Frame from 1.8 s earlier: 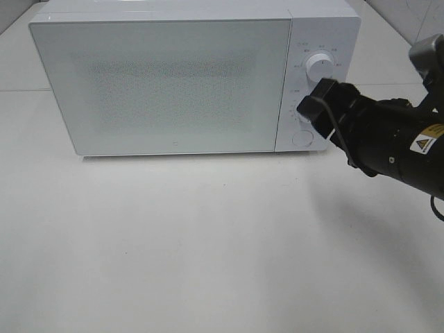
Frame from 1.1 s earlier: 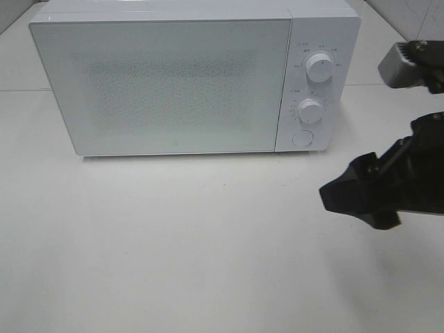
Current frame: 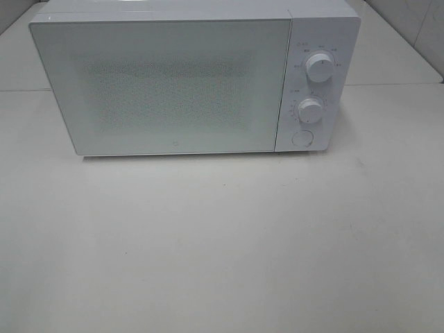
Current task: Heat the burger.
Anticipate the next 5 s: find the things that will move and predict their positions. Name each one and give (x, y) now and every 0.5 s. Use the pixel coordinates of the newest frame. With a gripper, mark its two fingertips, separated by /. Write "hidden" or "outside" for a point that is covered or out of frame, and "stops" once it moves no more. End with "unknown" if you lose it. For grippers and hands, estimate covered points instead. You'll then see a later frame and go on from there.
right gripper: outside outside outside outside outside (425, 139)/(427, 137) (379, 145)/(379, 140) (334, 145)/(334, 141) (309, 143)/(309, 138) (300, 140)/(301, 136) (298, 139)/(299, 134)

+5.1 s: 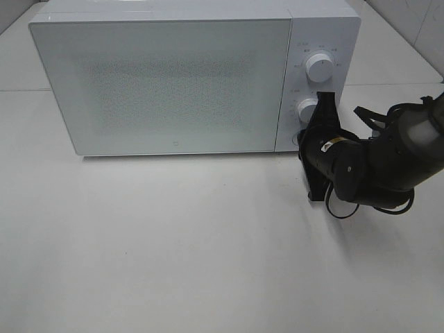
white microwave door: (166, 86) (166, 93) (166, 100) (148, 126) (123, 147) (115, 151) stops
right gripper: (299, 139)/(300, 134) (299, 139)/(299, 134) (298, 139)/(299, 134) (298, 139)/(299, 134) (300, 138)/(301, 133) (297, 139)/(298, 135) (290, 153)/(293, 149) (294, 168)/(293, 160) (297, 168)/(294, 159) (308, 166)/(311, 156) (318, 164)/(327, 154)

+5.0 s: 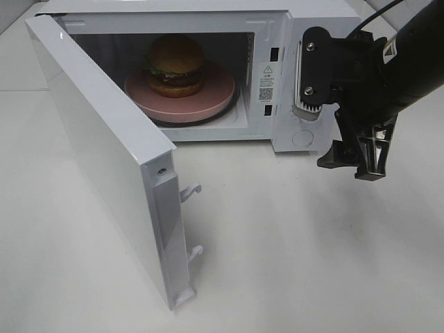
pink plate: (180, 91) (180, 91) (180, 91) (180, 91) (180, 91) (180, 91) (180, 91) (180, 91) (180, 91) (191, 92) (191, 96)
burger: (175, 66) (175, 66) (175, 66) (175, 66) (175, 66) (175, 66) (175, 66) (175, 66) (175, 66) (192, 64) (196, 66)
right gripper: (318, 164)/(327, 154) (288, 159)/(297, 147) (252, 147)/(259, 134) (219, 137)/(224, 122) (200, 135)/(204, 117) (185, 133)/(190, 113) (180, 133)/(185, 111) (179, 135)/(184, 111) (180, 129)/(183, 112) (181, 122)/(184, 112) (187, 125)/(189, 116)

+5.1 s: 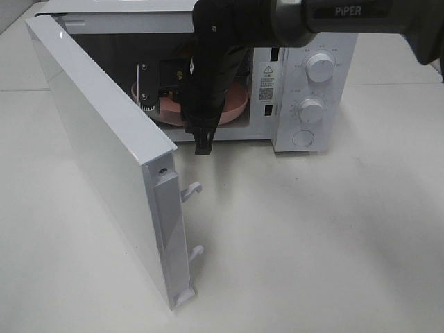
pink plate: (190, 96) (185, 98) (180, 99) (196, 118) (215, 131) (238, 135) (279, 134) (339, 136) (405, 139) (443, 139) hidden
burger: (196, 67) (189, 69) (182, 71) (194, 86) (213, 96) (241, 96) (282, 89) (341, 89) (407, 93) (443, 97) hidden
right gripper: (189, 126)/(190, 117) (197, 127)/(198, 118) (205, 129)/(207, 119) (229, 147)/(230, 138) (254, 160)/(256, 151) (283, 165)/(284, 156) (332, 169)/(333, 158) (393, 173)/(394, 162) (443, 177)/(443, 166) outside outside

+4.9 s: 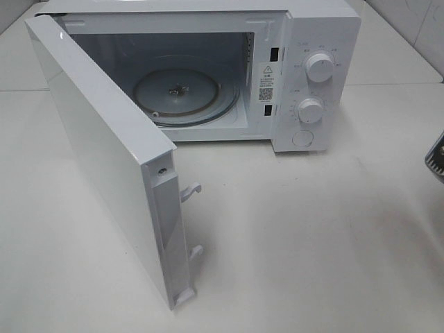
right gripper: outside (443, 243)/(443, 232) (443, 247)/(443, 236) (443, 253)/(443, 241) (431, 255)/(441, 241) (419, 256)/(438, 241) (406, 258)/(436, 241) (387, 238)/(402, 208) (387, 253)/(408, 217) (433, 271)/(443, 236) outside

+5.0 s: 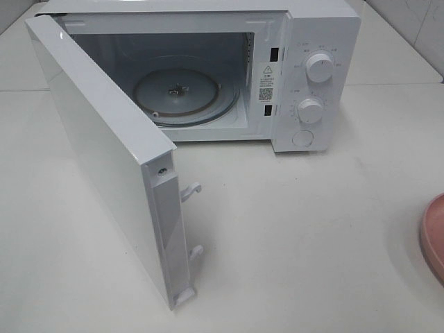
white microwave door: (115, 151) (115, 151) (115, 151) (115, 151) (115, 151) (115, 151) (115, 151) (115, 151) (115, 151) (138, 137) (164, 107)
left gripper: outside outside outside outside outside outside outside outside (37, 99)/(28, 140) (96, 107)/(92, 141) (157, 94)/(162, 123)

